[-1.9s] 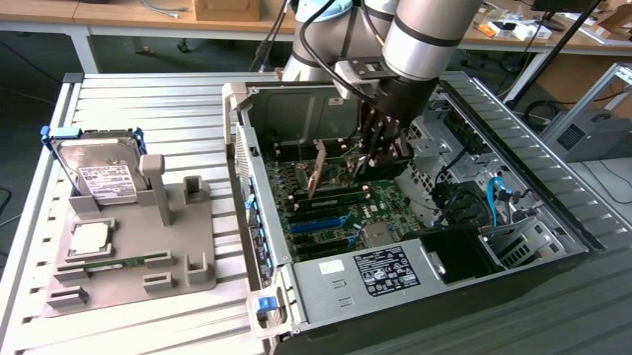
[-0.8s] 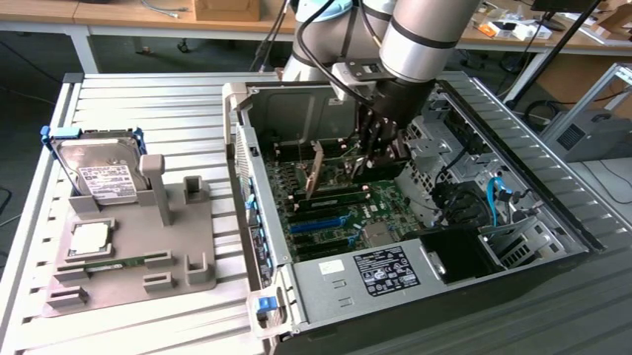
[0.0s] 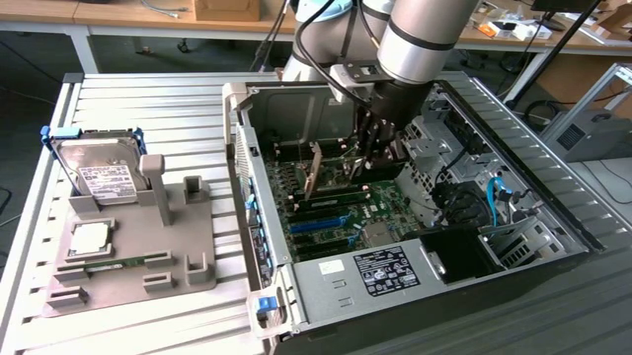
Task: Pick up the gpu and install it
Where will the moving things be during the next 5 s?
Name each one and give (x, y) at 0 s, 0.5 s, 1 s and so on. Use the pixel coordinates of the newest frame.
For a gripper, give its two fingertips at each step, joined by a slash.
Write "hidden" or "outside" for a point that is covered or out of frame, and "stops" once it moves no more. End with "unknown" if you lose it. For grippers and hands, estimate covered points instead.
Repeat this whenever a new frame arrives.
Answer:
graphics card with metal bracket: (354, 171) (352, 171) (351, 172) (350, 172) (349, 173) (347, 173) (345, 174) (343, 174) stops
gripper: (374, 165)/(378, 173) (373, 166)/(377, 174) (372, 167)/(376, 174) (371, 167)/(375, 175) (369, 168)/(373, 176) (368, 168)/(371, 176) (365, 169)/(369, 177) (364, 170)/(368, 177) stops

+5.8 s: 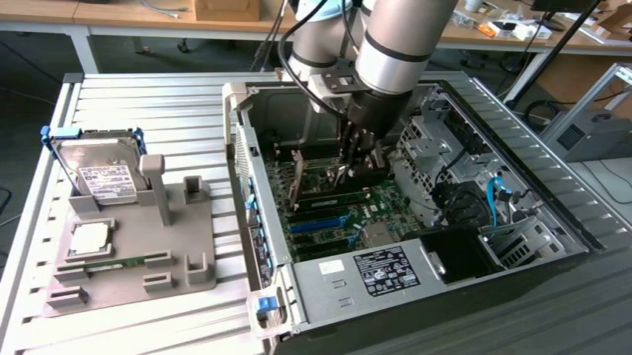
graphics card with metal bracket: (337, 177) (335, 177) (333, 178) (332, 178) (330, 180) (328, 180) (326, 182) (325, 184) (323, 186) (321, 188) (319, 189)
gripper: (359, 173)/(362, 181) (357, 173)/(360, 181) (355, 174)/(359, 182) (354, 174)/(357, 182) (352, 175)/(356, 183) (350, 176)/(354, 184) (348, 177)/(352, 185) (346, 180)/(350, 188) (341, 182)/(345, 191) stops

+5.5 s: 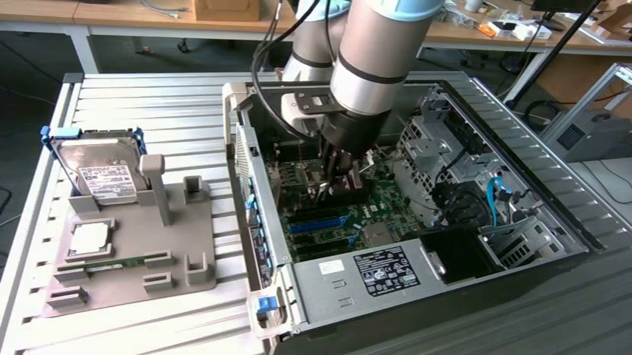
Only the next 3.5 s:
graphics card with metal bracket: (317, 191) (318, 195) (319, 200) (317, 202) (315, 204) (313, 206) stops
gripper: (342, 189)/(345, 198) (342, 192)/(346, 200) (344, 196)/(347, 204) (344, 199)/(347, 207) (340, 200)/(343, 209) (337, 201)/(340, 210) stops

